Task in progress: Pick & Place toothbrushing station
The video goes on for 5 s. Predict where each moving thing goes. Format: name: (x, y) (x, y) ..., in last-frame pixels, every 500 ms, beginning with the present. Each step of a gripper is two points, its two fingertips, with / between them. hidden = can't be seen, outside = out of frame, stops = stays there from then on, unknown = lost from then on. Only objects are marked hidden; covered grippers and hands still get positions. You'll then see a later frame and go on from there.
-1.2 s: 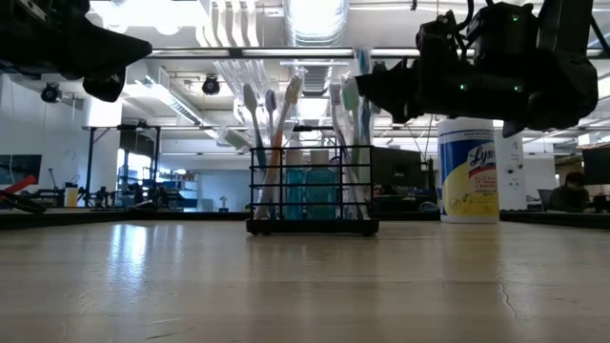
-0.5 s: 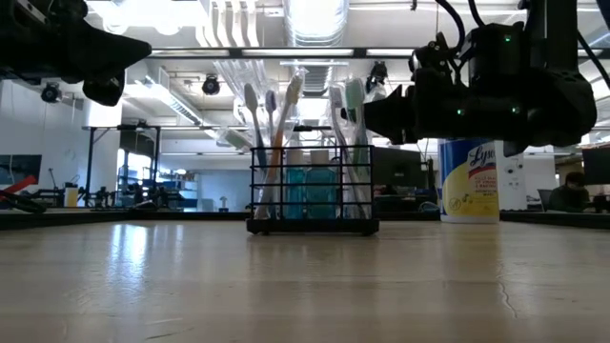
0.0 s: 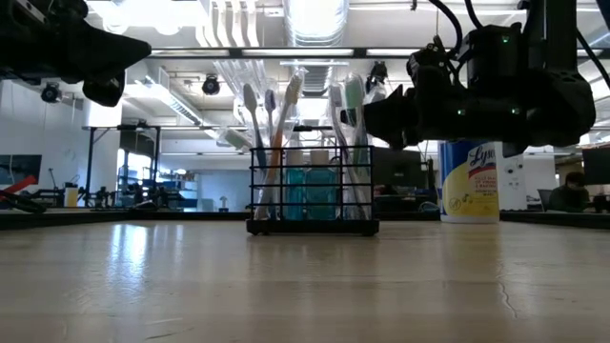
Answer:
robot's left gripper: (147, 54)/(146, 53) (147, 55)/(146, 54) (147, 56)/(146, 54) (147, 59)/(146, 58) (147, 62)/(146, 60) (148, 65)/(147, 64) (143, 53)/(143, 53) (138, 74)/(138, 74) (137, 79)/(137, 79) stops
robot's right gripper: (339, 117)/(339, 118) (341, 92)/(341, 99) (343, 74)/(342, 83) (366, 0)/(363, 23) outside outside outside (493, 28)/(493, 28) (482, 59)/(482, 59) (481, 53)/(480, 54) (479, 56)/(479, 56)

